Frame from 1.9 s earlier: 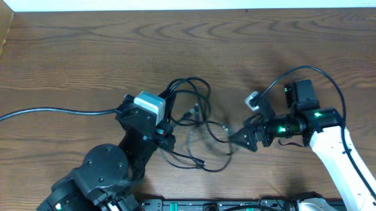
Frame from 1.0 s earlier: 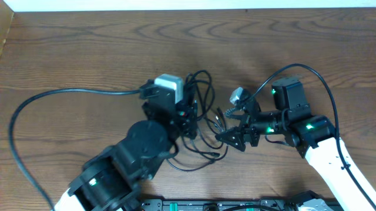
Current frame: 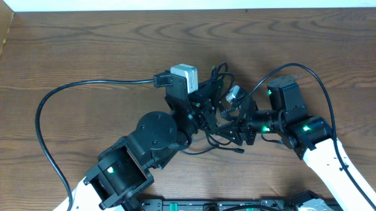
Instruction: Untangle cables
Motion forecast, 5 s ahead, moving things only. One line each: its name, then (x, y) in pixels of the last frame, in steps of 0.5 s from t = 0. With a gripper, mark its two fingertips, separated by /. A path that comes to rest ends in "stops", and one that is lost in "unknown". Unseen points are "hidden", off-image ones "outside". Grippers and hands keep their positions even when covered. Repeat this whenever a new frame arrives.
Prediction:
black cable: (216, 107) (219, 107) (217, 108) (214, 110) (214, 111) (206, 109) (210, 115) (204, 114) (199, 112) (196, 110) (197, 109)
black cable: (215, 117) (219, 117) (216, 118) (211, 120) (209, 120) (206, 115) (213, 122) (216, 133) (215, 135) stops
black cable: (211, 114) (214, 114) (213, 116) (212, 117) (211, 117) (205, 115) (214, 121) (218, 121) (216, 121) stops
robot's left gripper: (226, 82)/(227, 82) (231, 82)/(233, 83) (226, 84)/(227, 85) (216, 86)/(217, 86) (211, 85)/(212, 85) (212, 81)/(214, 81) (214, 77)/(225, 81) (195, 83)/(226, 95) (155, 114)/(187, 121) (146, 123)/(178, 127) (145, 123)/(178, 127)
robot's right gripper: (214, 130)/(221, 117) (211, 131)/(214, 124) (217, 125)/(217, 125) (225, 125)/(225, 125) (259, 121)/(260, 121) (260, 122)/(293, 118) (260, 122)/(293, 119) (260, 121)/(293, 118) (250, 120)/(281, 116) (229, 111)/(256, 107) (221, 108)/(231, 107)

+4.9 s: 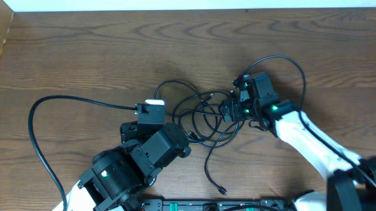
black cable: (196, 110) (201, 105) (210, 90) (231, 54) (250, 25) (271, 21) (314, 25) hidden hidden hidden (365, 144)
black cable: (214, 135) (215, 136) (216, 136) (220, 133) (221, 128) (220, 128) (227, 124) stops
black cable: (214, 122) (214, 121) (215, 120) (220, 116) (227, 110) (227, 108) (236, 105) (240, 98) stops
robot's right gripper: (220, 108)/(240, 105) (219, 104)/(219, 104) (234, 67)/(234, 67) (269, 8)/(269, 8) outside outside outside outside outside outside outside

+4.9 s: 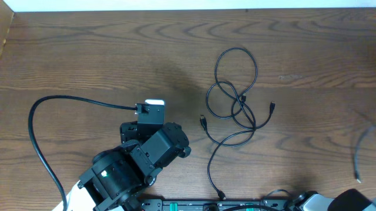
black cable: (365, 145) (362, 137) (358, 128) (362, 134) (364, 139) (362, 143) (358, 150) stops
robot's right gripper: outside outside outside outside outside outside outside (368, 110)/outside (321, 90)/(337, 111) (271, 94)/(285, 110) (243, 110)/(253, 120)

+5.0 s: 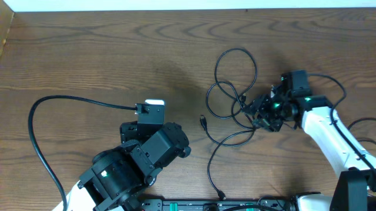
black cable: (228, 124) (228, 124) (226, 124) (224, 124) (222, 120) (238, 85) (251, 48) (255, 43) (258, 46) (260, 49) (303, 64)
black cable: (240, 98) (240, 98) (238, 99) (236, 99) (235, 100) (235, 100) (233, 89) (234, 88) (236, 91) (238, 94) (238, 95)
robot's right gripper: (243, 110)/(253, 120) (244, 114)/(258, 127) (247, 120)/(259, 130) (242, 127)/(248, 132) (242, 122)/(242, 122) (248, 59)/(248, 59) outside outside outside (279, 9)/(279, 9) (342, 8)/(342, 8)

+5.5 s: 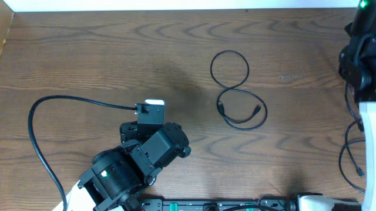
black cable: (356, 82) (340, 70) (343, 73) (346, 79) (349, 82) stops
black cable: (238, 95) (238, 95) (238, 95) (238, 95) (238, 95) (238, 95) (238, 95) (238, 95) (238, 95) (237, 90) (236, 79)
robot's right gripper: outside outside outside (357, 57)/outside (315, 51)/(341, 67) (261, 66)/(287, 73) (219, 84)/(243, 88) (210, 87)/(232, 92) (210, 91)/(230, 97) (221, 95)/(221, 95) (228, 72)/(228, 72)

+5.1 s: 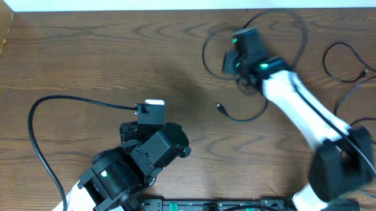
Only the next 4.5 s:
black cable: (236, 76) (258, 66) (280, 57) (303, 47) (301, 45) (300, 42) stops
robot's right gripper: (233, 55)/(233, 55) outside outside outside (293, 15)/(298, 16) (265, 45)/(293, 49) (261, 61)/(288, 64) (262, 76)/(288, 79) stops

